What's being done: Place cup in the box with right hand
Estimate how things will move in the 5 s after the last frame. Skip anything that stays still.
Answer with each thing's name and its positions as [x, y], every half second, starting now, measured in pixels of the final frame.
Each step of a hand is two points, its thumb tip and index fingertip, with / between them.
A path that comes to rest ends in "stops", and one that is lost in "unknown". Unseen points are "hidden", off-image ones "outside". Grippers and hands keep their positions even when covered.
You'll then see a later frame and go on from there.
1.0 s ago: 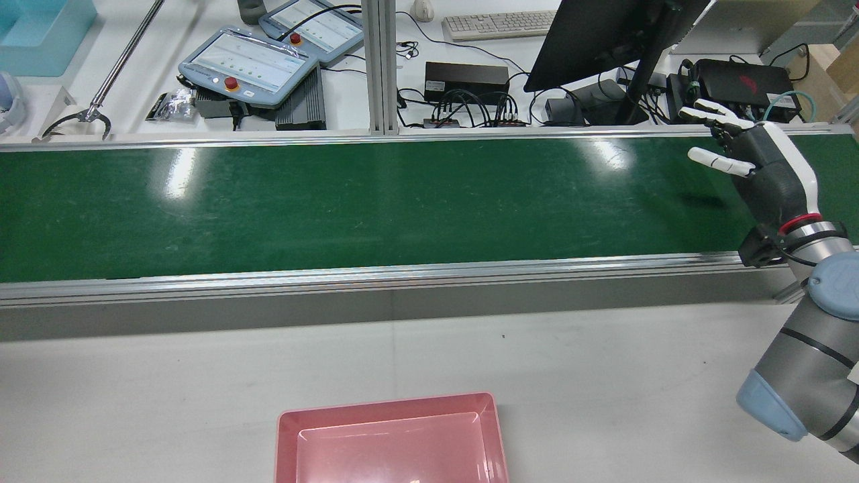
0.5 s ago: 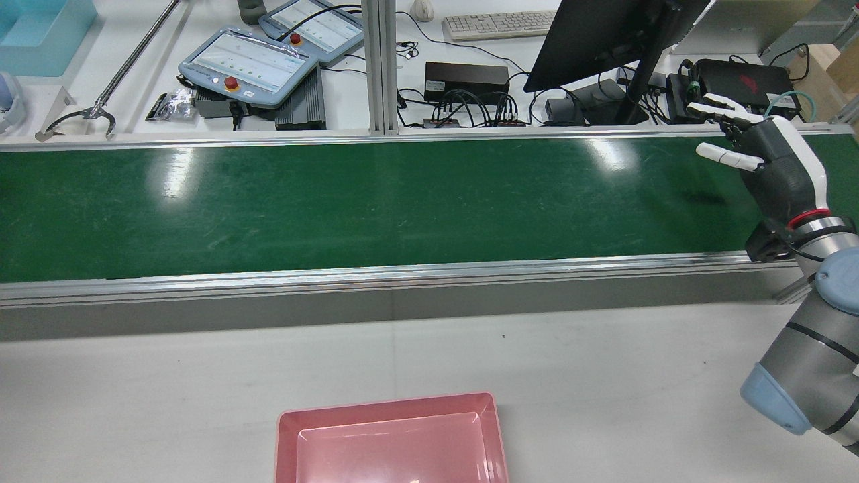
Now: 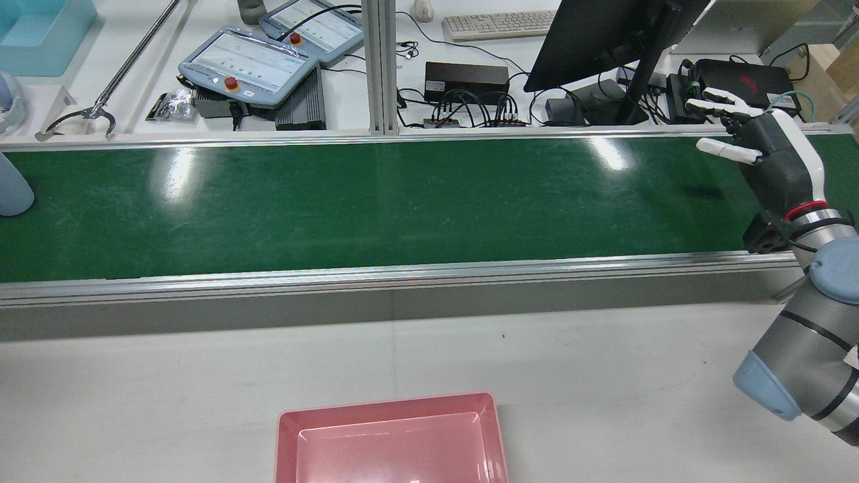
blue plastic cup: [1, 181] [39, 176] [117, 172] [181, 170] [277, 167] [345, 165] [401, 163] [460, 162] [517, 161] [561, 160] [611, 158]
right robot hand: [698, 144]/[687, 102] [688, 141]/[681, 102] [674, 143]/[669, 105] [672, 150]/[666, 108] [669, 153]/[662, 110] [664, 153]/[657, 115] [661, 154]/[654, 117] [658, 154]/[651, 119] [654, 158]/[647, 122] [650, 173]/[639, 128] [646, 177]/[638, 133]

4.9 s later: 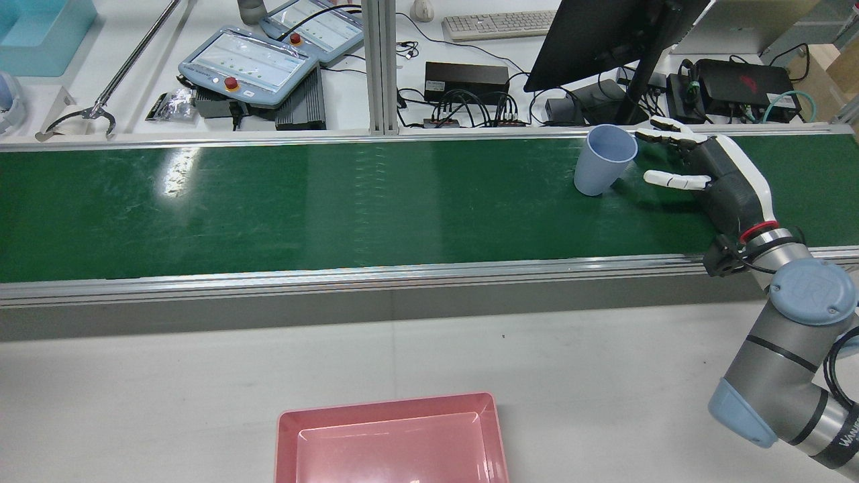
blue plastic cup: [604, 158] [652, 155] [687, 149] [677, 149] [611, 196] [499, 313] [437, 401] [412, 442] [395, 453] [435, 440] [446, 439]
right robot hand: [644, 176]/[635, 133] [655, 183]/[655, 131] [666, 185]/[670, 126] [653, 191]/[651, 120] [593, 244]/[577, 162] [498, 362]/[458, 287] [443, 452]/[397, 379] [429, 482]/[376, 399] [416, 482]/[357, 376] [497, 398]/[439, 258] [549, 309]/[513, 197]

